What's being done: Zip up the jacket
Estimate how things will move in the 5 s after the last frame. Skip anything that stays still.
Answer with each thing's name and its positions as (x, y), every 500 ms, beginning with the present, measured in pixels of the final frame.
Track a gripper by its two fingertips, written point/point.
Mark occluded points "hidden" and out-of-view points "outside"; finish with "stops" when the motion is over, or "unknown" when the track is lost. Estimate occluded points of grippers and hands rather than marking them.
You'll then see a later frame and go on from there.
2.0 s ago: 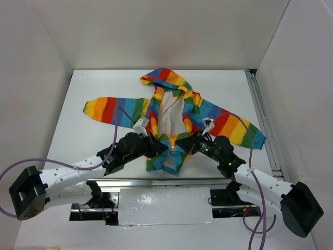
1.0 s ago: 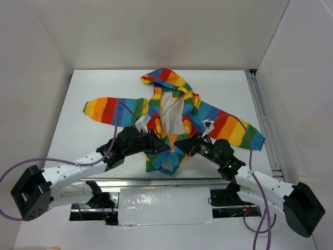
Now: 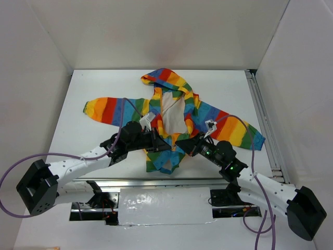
robot's left gripper: (171, 147)/(171, 147) (170, 150)/(170, 150) (170, 155)/(170, 155) (169, 154)/(172, 156) (166, 155)/(173, 157) (168, 154)/(172, 155) (171, 156)/(173, 156) (172, 156)/(172, 156) (171, 157)/(171, 157) (170, 158)/(170, 158) (168, 154)/(168, 154)
robot's right gripper: (176, 141)/(176, 141) (178, 138)/(178, 138) (178, 139)/(178, 139) (179, 139)/(179, 139) (177, 142)/(177, 142) (175, 145)/(175, 145) (174, 144)/(174, 144) (174, 144)/(174, 144) (172, 143)/(182, 140) (175, 149)/(190, 144) (172, 158)/(188, 147)

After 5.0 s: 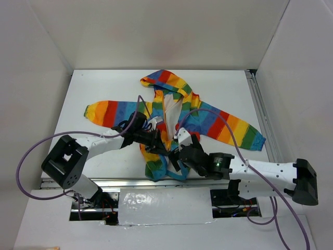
robot's right gripper: (173, 158)/(188, 147) (171, 156)/(186, 144) (171, 143)/(189, 134) (167, 147)/(183, 135) (170, 162)/(181, 147) (171, 153)/(185, 140) (168, 146)/(184, 138) (165, 140)/(180, 133) (165, 144)/(173, 139) (165, 149)/(170, 146) (164, 148)/(167, 147)

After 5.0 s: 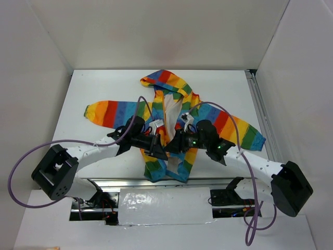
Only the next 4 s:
robot's left gripper: (168, 159)/(168, 159) (168, 158)/(168, 158) (167, 158)/(167, 158) (164, 164)/(164, 164) (160, 170)/(160, 170) (159, 175)/(159, 175) (152, 183)/(163, 184) (140, 169)/(153, 166) (128, 142)/(141, 138)
robot's right gripper: (164, 148)/(167, 147) (165, 148)/(166, 147) (164, 145)/(164, 145) (167, 133)/(167, 133) (169, 103)/(169, 103) (167, 76)/(167, 76) (171, 67)/(183, 71) (190, 72)/(204, 78) (221, 106)/(235, 117)

